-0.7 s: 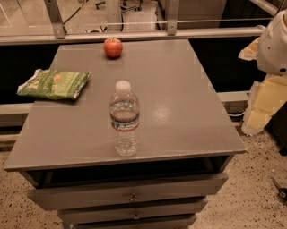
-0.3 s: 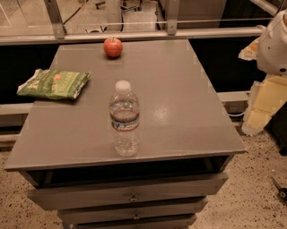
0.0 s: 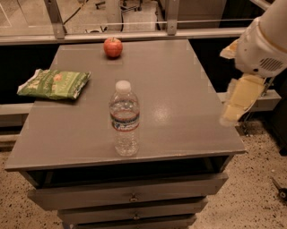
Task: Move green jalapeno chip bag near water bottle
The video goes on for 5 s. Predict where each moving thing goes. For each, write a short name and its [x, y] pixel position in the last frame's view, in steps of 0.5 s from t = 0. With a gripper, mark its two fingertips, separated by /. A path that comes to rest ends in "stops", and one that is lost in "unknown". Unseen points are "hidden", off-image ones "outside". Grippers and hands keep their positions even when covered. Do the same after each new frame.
green jalapeno chip bag: [55, 85] [55, 85] [55, 85] [55, 85] [55, 85] [55, 85] [55, 85] [55, 85] [54, 84] [55, 82] [61, 80]
robot gripper: [225, 123]/[221, 54] [189, 109]/[190, 49] [152, 97]/[159, 43] [147, 96]/[154, 42] [125, 94]/[134, 42] [95, 92]/[106, 43] [65, 90]/[78, 43] [55, 98]/[70, 50] [54, 99]/[68, 57] [57, 96]/[70, 63] [66, 88]/[75, 66]

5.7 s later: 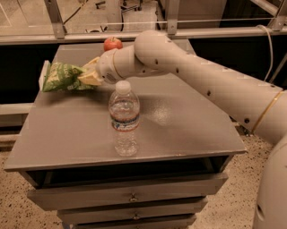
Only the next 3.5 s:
green jalapeno chip bag: [68, 77] [91, 81] [113, 85] [131, 90] [138, 96] [144, 101] [148, 106] [148, 108]
robot gripper: [78, 78]/[82, 69] [101, 81]/[104, 71] [123, 84]/[126, 73] [140, 88]/[143, 77] [148, 95]/[150, 83] [155, 103]/[157, 90] [158, 108]/[160, 94] [160, 127]/[159, 84]

